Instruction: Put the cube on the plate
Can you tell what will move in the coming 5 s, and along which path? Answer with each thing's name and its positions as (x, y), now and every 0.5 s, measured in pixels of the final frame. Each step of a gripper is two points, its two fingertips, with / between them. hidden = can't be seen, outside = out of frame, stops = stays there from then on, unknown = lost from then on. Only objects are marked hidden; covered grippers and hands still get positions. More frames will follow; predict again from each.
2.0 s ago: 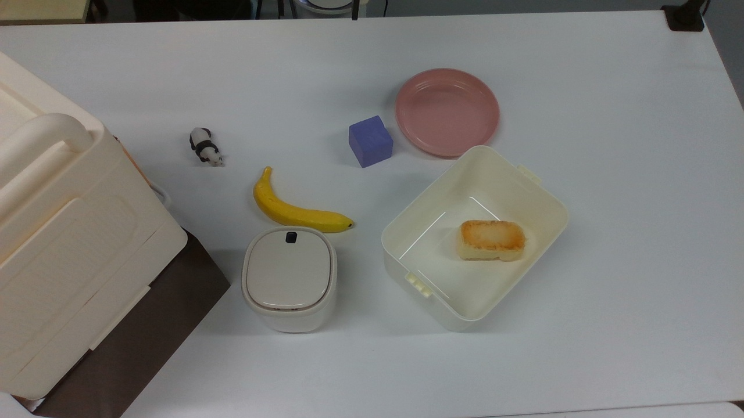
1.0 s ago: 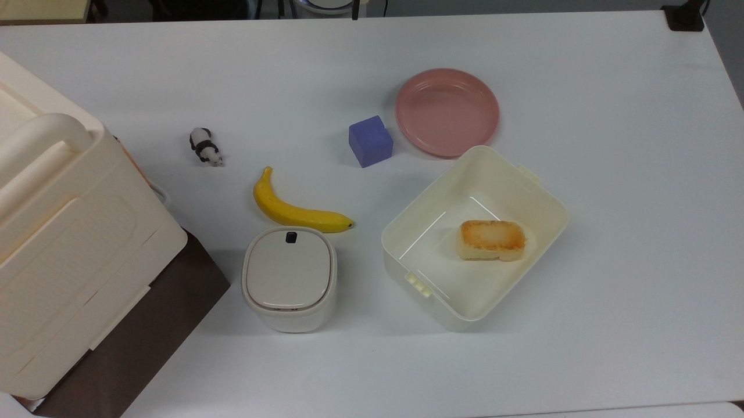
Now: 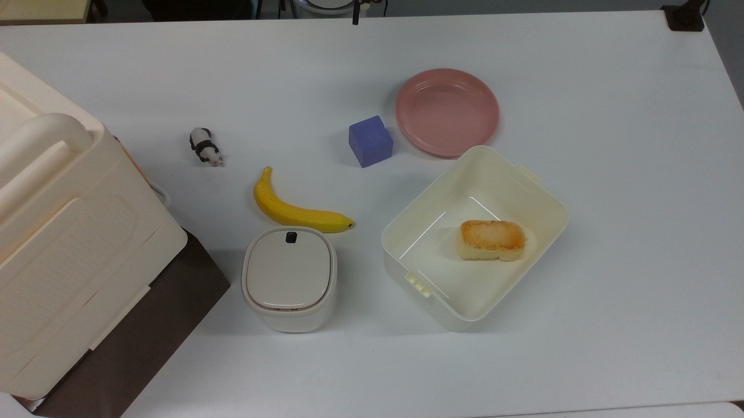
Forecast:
gripper: (286, 10)/(351, 22) (284, 12)/(349, 25) (285, 14)/(350, 25) (285, 15)/(351, 21) (291, 9)/(356, 7) (296, 11)/(359, 7) (306, 46)/(364, 40) (334, 89)/(386, 87) (352, 116)/(398, 113) (351, 131)/(393, 127) (356, 135)/(381, 132)

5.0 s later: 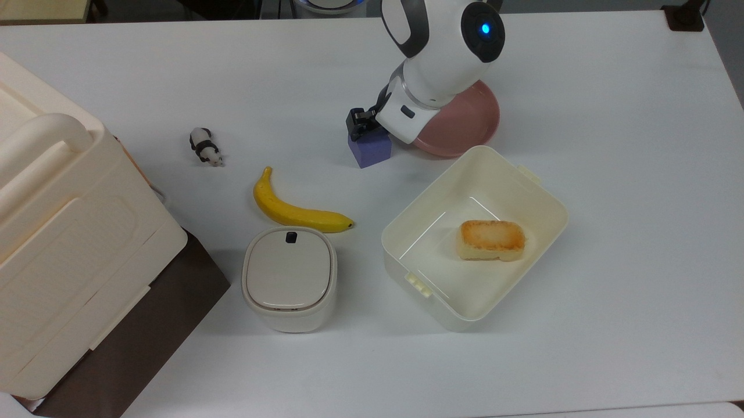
purple cube: (370, 143) (377, 143) (404, 120) (440, 107) stops
gripper: (356, 135)/(381, 132) (365, 134)/(388, 131) (392, 110)/(414, 106) (430, 96)/(451, 93) (424, 91)/(463, 88) (419, 91)/(460, 89) (384, 65)/(436, 72) (288, 18)/(350, 35) (227, 1)/(291, 14) (227, 2)/(293, 6) (227, 3)/(294, 5)

